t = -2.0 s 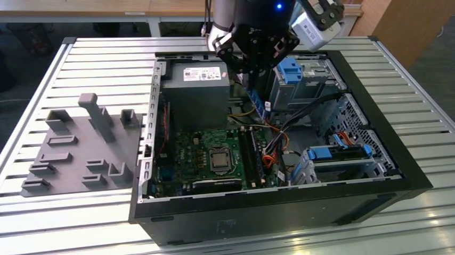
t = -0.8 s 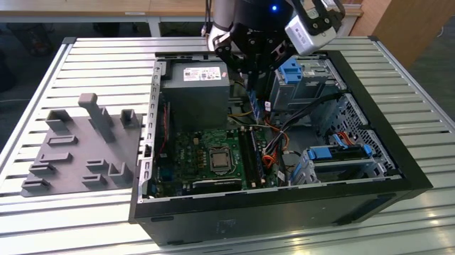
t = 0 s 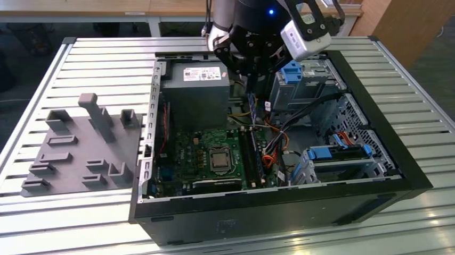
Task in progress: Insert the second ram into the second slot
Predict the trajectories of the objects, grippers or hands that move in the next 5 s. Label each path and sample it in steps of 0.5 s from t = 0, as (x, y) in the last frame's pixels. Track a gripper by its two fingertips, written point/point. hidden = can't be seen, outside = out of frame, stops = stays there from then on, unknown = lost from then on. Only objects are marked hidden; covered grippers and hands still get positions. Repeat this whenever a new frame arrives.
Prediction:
blue RAM stick: (252, 106) (251, 109) (252, 111) (252, 113) (252, 115) (252, 118) (252, 119) (252, 121) (252, 122) stops
gripper: (252, 90)/(250, 90) (252, 93)/(250, 93) (253, 94)/(251, 94) (252, 97)/(251, 97) (252, 99)/(250, 99) (252, 100)/(250, 100) (252, 101)/(250, 101) (251, 102)/(250, 102) stops

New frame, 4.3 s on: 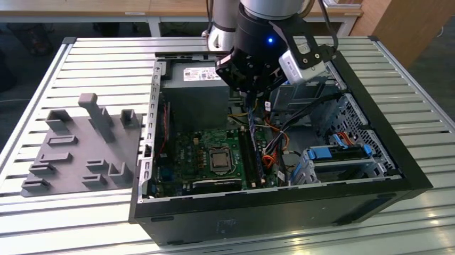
blue RAM stick: (252, 123) (252, 124) (251, 125) (251, 126) (251, 127) (251, 128) (251, 130) (251, 132) (250, 133) stops
gripper: (251, 104)/(249, 104) (251, 105)/(249, 105) (251, 106)/(249, 106) (251, 106)/(249, 106) (251, 107)/(249, 107) (251, 109)/(249, 109) (251, 111)/(249, 111) (250, 112)/(249, 112) (250, 114)/(249, 114) stops

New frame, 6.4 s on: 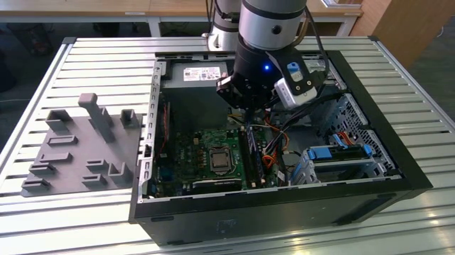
gripper: (250, 119)/(248, 119) (249, 119)/(248, 119) (249, 120)/(248, 120) (249, 120)/(248, 120) (249, 121)/(248, 122) (248, 123)/(247, 123) (248, 125)/(246, 125) (248, 126)/(246, 126) (247, 126)/(246, 126) (248, 128)/(246, 128) (248, 130)/(246, 130)

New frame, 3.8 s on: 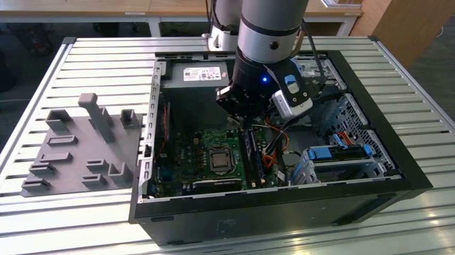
blue RAM stick: (250, 145) (250, 146) (250, 147) (251, 148) (251, 150) (251, 152) (252, 153) (252, 154) stops
gripper: (248, 126)/(246, 126) (248, 127)/(246, 127) (247, 129)/(246, 129) (248, 131)/(246, 131) (248, 134)/(246, 134) (247, 136)/(246, 136) (249, 137)/(247, 137) (248, 139)/(247, 139) stops

